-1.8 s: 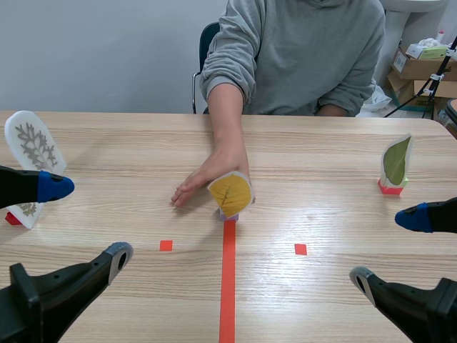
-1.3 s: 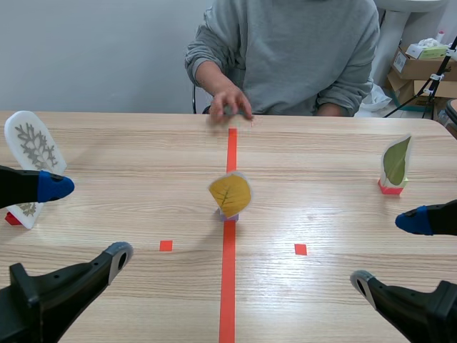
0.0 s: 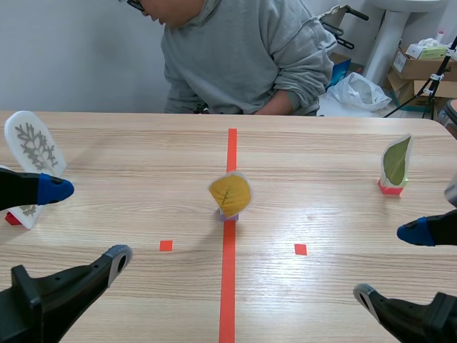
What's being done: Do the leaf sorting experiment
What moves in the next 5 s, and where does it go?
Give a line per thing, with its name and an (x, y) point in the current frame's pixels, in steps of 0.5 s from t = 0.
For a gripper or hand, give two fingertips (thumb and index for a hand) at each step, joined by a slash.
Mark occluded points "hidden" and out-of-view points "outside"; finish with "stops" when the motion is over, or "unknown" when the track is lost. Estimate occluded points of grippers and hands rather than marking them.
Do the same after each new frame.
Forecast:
yellow leaf card on purple block: (230, 196) (230, 196) (230, 196) (230, 196) (230, 196) (230, 195) (252, 174) (335, 179) (412, 193) (434, 193) (419, 194)
robot's left gripper: (69, 193)/(123, 246) (69, 195)/(123, 248) (68, 195)/(121, 249) (67, 194)/(124, 242) (56, 189)/(114, 236) (56, 189)/(114, 236) (56, 189)/(114, 236) (56, 187)/(114, 233) (56, 182)/(114, 228) (56, 181)/(114, 228) (56, 177)/(115, 223)
robot's right gripper: (364, 283)/(405, 233) (365, 249)/(409, 202) (322, 193)/(351, 156) (252, 196)/(275, 161) (222, 208)/(242, 177) (232, 194)/(235, 188) (234, 184)/(234, 184) (336, 170)/(336, 170) (452, 188)/(452, 188) (456, 186)/(456, 186) (422, 195)/(428, 194)

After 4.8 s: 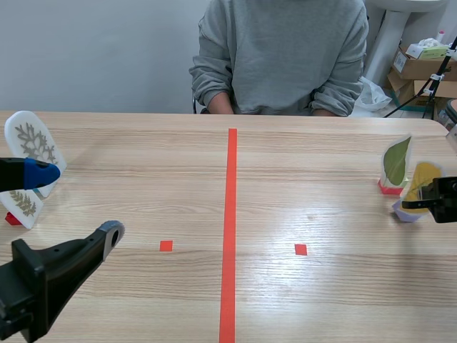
white card with brown ginkgo leaf: hidden hidden (253, 49) (245, 103) (238, 157) (232, 201) stops
hand on the left: outside outside (241, 50)/(246, 66) (243, 77)/(235, 86) (245, 104)/(224, 106) (232, 119)/(212, 115) outside outside outside outside outside
hand on the right: outside outside outside outside outside outside (221, 113)/(215, 117) outside outside outside (183, 98)/(175, 105)
robot's right gripper: (430, 190)/(430, 190) (411, 197)/(441, 195) (387, 203)/(443, 197) (367, 234)/(423, 190) (356, 223)/(409, 184) (358, 219)/(410, 178) (358, 219)/(410, 179) (358, 220)/(411, 179) (370, 213)/(422, 170) (305, 182)/(333, 146) (231, 194)/(255, 161)

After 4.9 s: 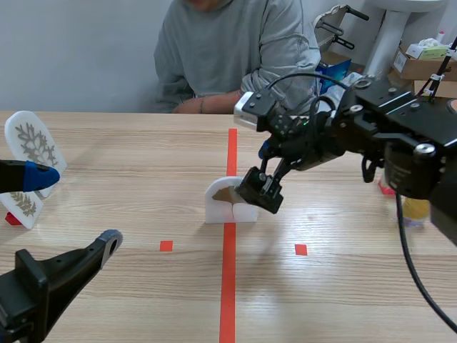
yellow leaf card on purple block: (420, 197) hidden hidden hidden hidden (422, 199) (426, 202) (444, 212) (448, 217) (449, 218) hidden
white card with brown ginkgo leaf: (232, 201) (232, 201) (232, 201) (232, 200) (251, 194) (310, 188) (386, 195) (412, 193) (413, 202) stops
olive green leaf card on red block: (395, 164) (395, 164) (395, 164) (395, 164) (395, 164) hidden (395, 164) (410, 165) stops
hand on the left: outside outside outside outside (227, 116)/(218, 119) outside outside outside outside outside (248, 76)/(241, 91)
hand on the right: (180, 104)/(172, 111) (195, 73)/(187, 82) (211, 45)/(203, 55) (231, 54)/(218, 68) outside outside outside outside outside outside outside
robot's right gripper: (238, 187)/(262, 153) (231, 214)/(254, 179) (229, 215)/(245, 182) (231, 198)/(235, 191) (236, 187)/(238, 185) (313, 192)/(315, 191) (391, 190)/(394, 190) (420, 196)/(424, 196) (409, 199)/(436, 197) (391, 197)/(439, 196) (393, 189)/(442, 163)

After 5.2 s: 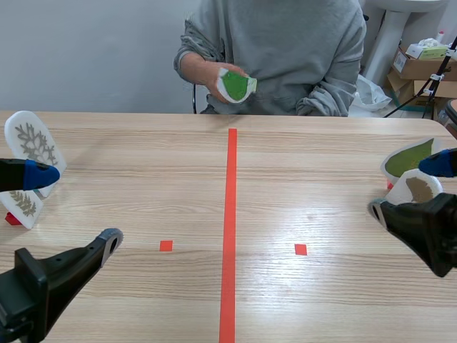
bright green serrated leaf card: (236, 86) (230, 139) (225, 182) stops
hand on the left: (248, 76)/(241, 91) (250, 103)/(226, 114) (251, 124)/(214, 132) outside outside outside outside outside outside outside outside
robot's left gripper: (54, 179)/(113, 229) (56, 176)/(115, 223) (56, 177)/(114, 224) (56, 178)/(114, 225) (56, 178)/(114, 225) (56, 178)/(114, 225) (56, 178)/(114, 225) (55, 171)/(119, 209) stops
robot's right gripper: (376, 200)/(426, 166) (356, 238)/(406, 191) (357, 246)/(407, 199) (356, 240)/(406, 194) (356, 240)/(406, 194) (355, 232)/(406, 186) (364, 201)/(408, 154) (277, 156)/(303, 123) (233, 177)/(255, 142) (213, 191)/(234, 158) (223, 174)/(228, 168)

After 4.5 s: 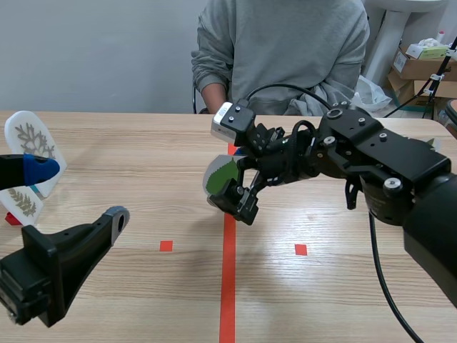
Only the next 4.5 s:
bright green serrated leaf card: (225, 182) (226, 182) (243, 181) (320, 179) (385, 181) (398, 195) (411, 209) (416, 214) (418, 212) (419, 211)
hand on the left: outside outside outside outside outside outside (233, 113)/(221, 120) (237, 108)/(227, 117) (244, 100)/(237, 111) (250, 91)/(248, 105)
robot's right gripper: (213, 191)/(234, 158) (223, 174)/(228, 168) (232, 163)/(232, 163) (322, 145)/(323, 145) (402, 160)/(403, 160) (426, 182)/(427, 182) (422, 204)/(431, 203) (407, 205)/(446, 201) (396, 209)/(433, 203) (430, 173)/outside

